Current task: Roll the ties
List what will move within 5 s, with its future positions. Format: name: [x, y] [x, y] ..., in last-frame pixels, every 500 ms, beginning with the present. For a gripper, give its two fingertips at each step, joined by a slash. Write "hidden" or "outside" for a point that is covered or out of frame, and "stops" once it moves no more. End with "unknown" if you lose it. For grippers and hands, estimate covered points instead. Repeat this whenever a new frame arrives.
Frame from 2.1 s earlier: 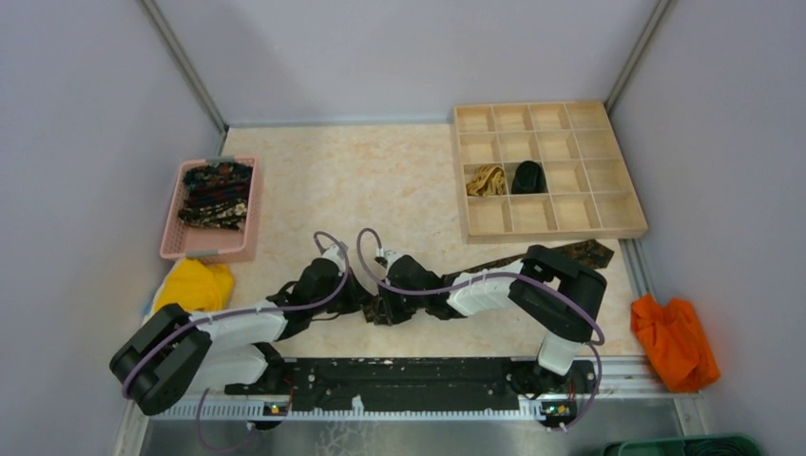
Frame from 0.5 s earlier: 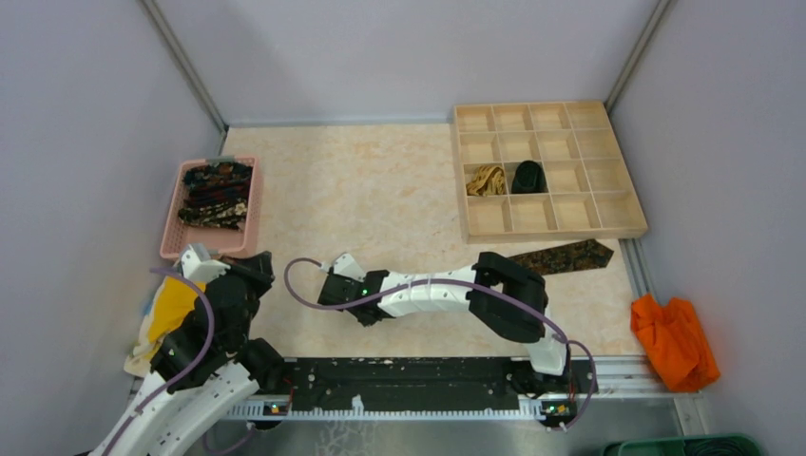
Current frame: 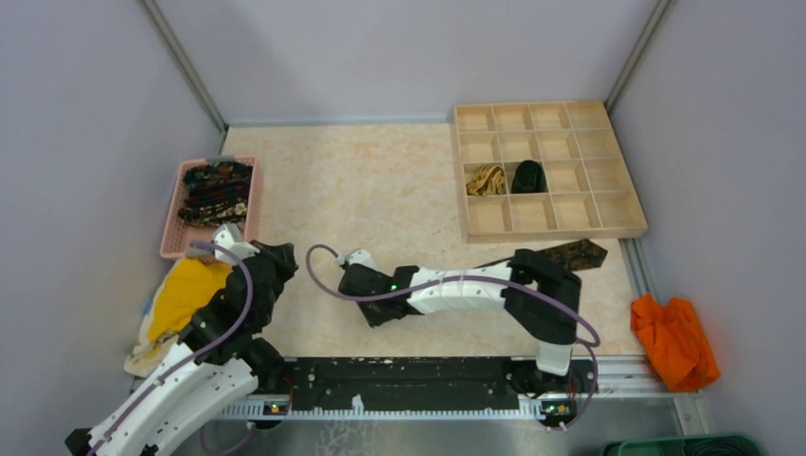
dark brown patterned tie: [501, 272] [489, 276] [488, 277] [491, 277] [492, 277] [493, 277] [493, 276] [491, 277] [488, 278] [482, 281] [464, 287]
robot's left gripper: [290, 245]/[290, 245] [303, 233]/[303, 233] [316, 230]/[316, 230] [333, 231]/[333, 231] [349, 239]/[349, 239] [370, 265]/[370, 265] [327, 240]/[327, 240] [292, 251]/[292, 251] [291, 251]/[291, 251] [283, 250]/[283, 250] [295, 238]/[295, 238]
robot's right gripper: [372, 315]/[373, 315] [370, 316]/[371, 316] [388, 314]/[388, 314] [401, 308]/[404, 308] [408, 312]/[414, 310] [405, 303]/[416, 299] [387, 315]/[403, 305] [375, 324]/[391, 310] [391, 318]/[397, 313] [376, 320]/[378, 318] [370, 325]/[372, 324]

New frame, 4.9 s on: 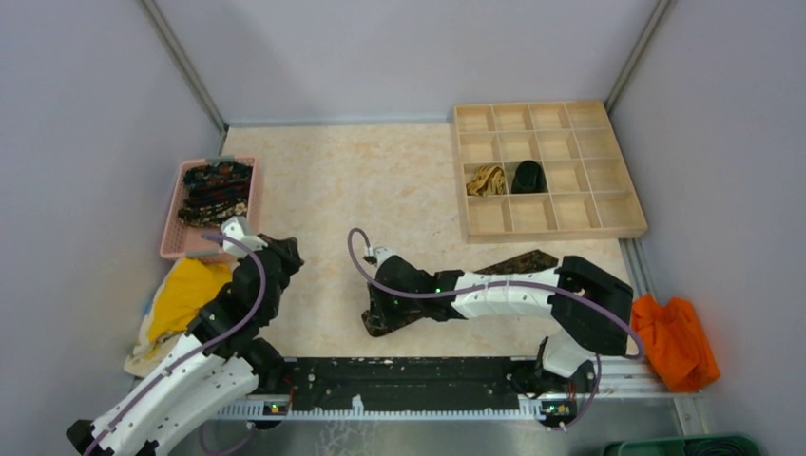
robot's left gripper: [294, 239]/[294, 239] [309, 231]/[309, 231] [326, 231]/[326, 231] [328, 230]/[328, 230] [332, 230]/[332, 230] [337, 231]/[337, 231] [348, 241]/[348, 241] [367, 264]/[367, 264] [397, 304]/[397, 304] [409, 320]/[409, 320] [411, 318]/[411, 318]
robot's right gripper: [369, 322]/[371, 321] [374, 323]/[375, 323] [385, 322]/[386, 322] [376, 322]/[376, 322] [388, 322]/[389, 323] [396, 317]/[401, 318] [395, 316]/[405, 314] [413, 320]/[424, 316] [417, 321]/[427, 318] [425, 323]/[436, 319] [430, 350]/[431, 349]

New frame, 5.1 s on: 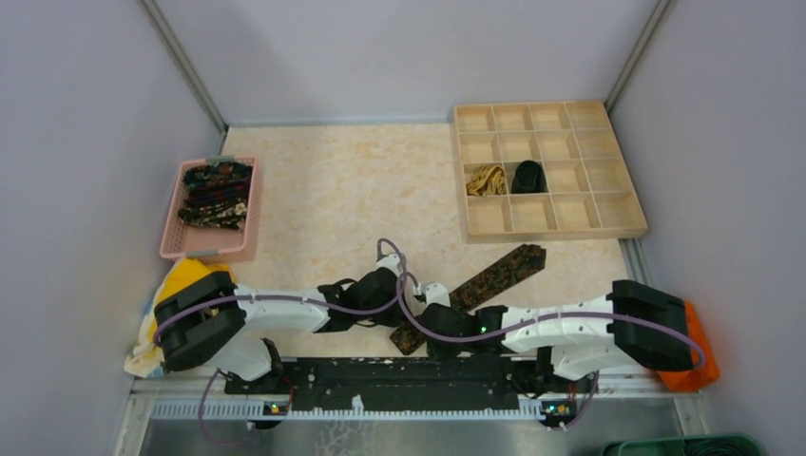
dark brown patterned tie: [471, 295] [468, 292] [465, 291] [461, 287] [456, 283] [455, 280] [455, 280] [455, 280] [456, 280] [456, 280] [432, 288]
robot's left gripper: [411, 317]/[411, 317] [405, 299]/[405, 299] [378, 287]/[378, 287] [376, 262]/[376, 262] [387, 256]/[387, 256] [359, 236]/[359, 236] [252, 222]/[252, 222] [253, 233]/[253, 233] [256, 234]/[256, 234] [268, 233]/[268, 233] [283, 223]/[283, 223]
robot's right gripper: [428, 351]/[429, 351] [402, 334]/[402, 334] [423, 335]/[424, 335] [463, 319]/[464, 319] [462, 293]/[463, 293] [455, 303]/[456, 303] [386, 304]/[395, 297] [367, 315]/[387, 295] [381, 320]/[396, 305] [385, 311]/[393, 305] [361, 313]/[368, 310]

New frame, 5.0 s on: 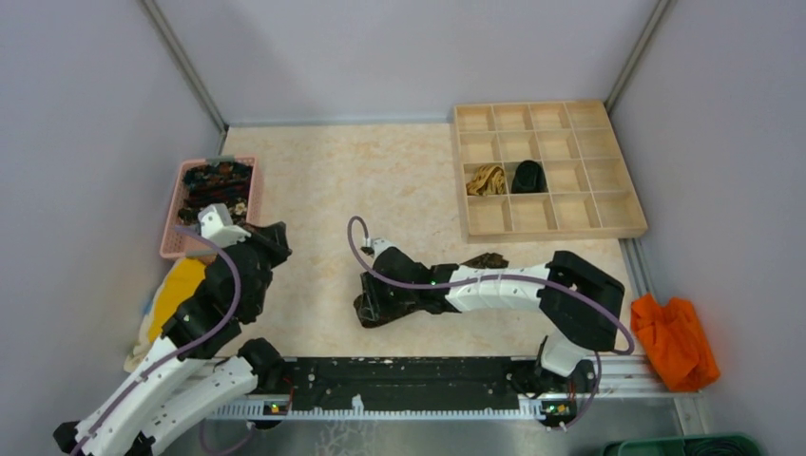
robot's left gripper: [282, 223]/[282, 223] [314, 217]/[314, 217] [337, 221]/[337, 221] [347, 232]/[347, 232] [351, 235]/[351, 235] [357, 243]/[357, 243] [373, 264]/[373, 264] [390, 272]/[390, 272] [397, 283]/[397, 283] [384, 275]/[384, 275] [314, 239]/[314, 239]
robot's right gripper: [361, 313]/[368, 310] [375, 318]/[381, 317] [390, 312]/[396, 312] [386, 310]/[390, 309] [382, 312]/[388, 312] [393, 307]/[409, 304] [403, 306]/[422, 301] [422, 322]/[423, 321] [398, 323]/[398, 323] [403, 327]/[403, 326] [373, 317]/[396, 301]

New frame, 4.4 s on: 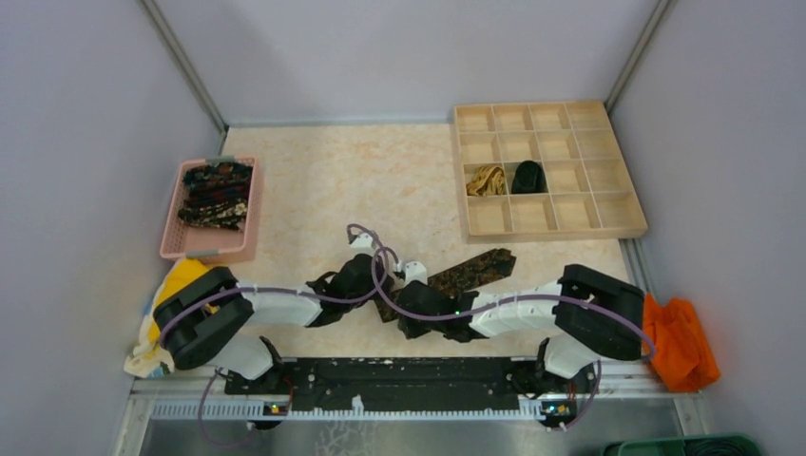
robot's left gripper: [392, 279]/[392, 279] [321, 239]/[321, 239] [294, 256]/[294, 256] [292, 254]/[292, 254] [288, 253]/[288, 253] [302, 242]/[302, 242] [329, 233]/[329, 233] [339, 231]/[339, 231] [343, 230]/[343, 230] [351, 232]/[351, 232] [368, 235]/[368, 235]
robot's right gripper: [399, 325]/[400, 324] [379, 317]/[398, 304] [372, 319]/[398, 296] [389, 309]/[407, 297] [381, 303]/[390, 297] [376, 307]/[384, 304] [390, 303]/[397, 302] [401, 300]/[408, 300] [403, 298]/[415, 298] [415, 293]/[433, 292] [428, 290]/[447, 288]

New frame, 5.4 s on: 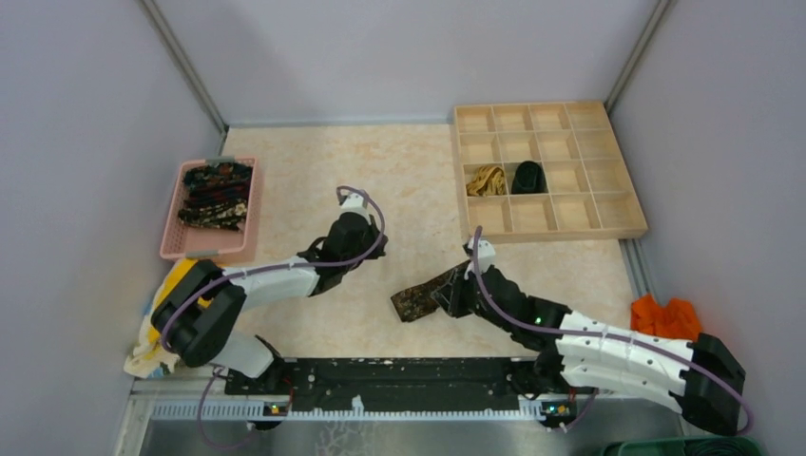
robot's left gripper: [387, 237]/[387, 237] [405, 260]/[405, 260] [411, 269]/[411, 269] [418, 278]/[418, 278] [370, 248]/[370, 248] [316, 239]/[316, 239] [310, 247]/[310, 247] [309, 245]/[309, 245] [321, 241]/[321, 241] [368, 234]/[368, 234] [407, 251]/[407, 251]
robot's right gripper: [432, 293]/[434, 292] [429, 322]/[429, 322] [426, 316]/[427, 316] [419, 310]/[420, 310] [422, 303]/[423, 302] [380, 301]/[408, 281] [387, 312]/[411, 291] [396, 309]/[424, 293] [397, 302]/[426, 285] [434, 302]/[439, 301] [436, 332]/[436, 331]

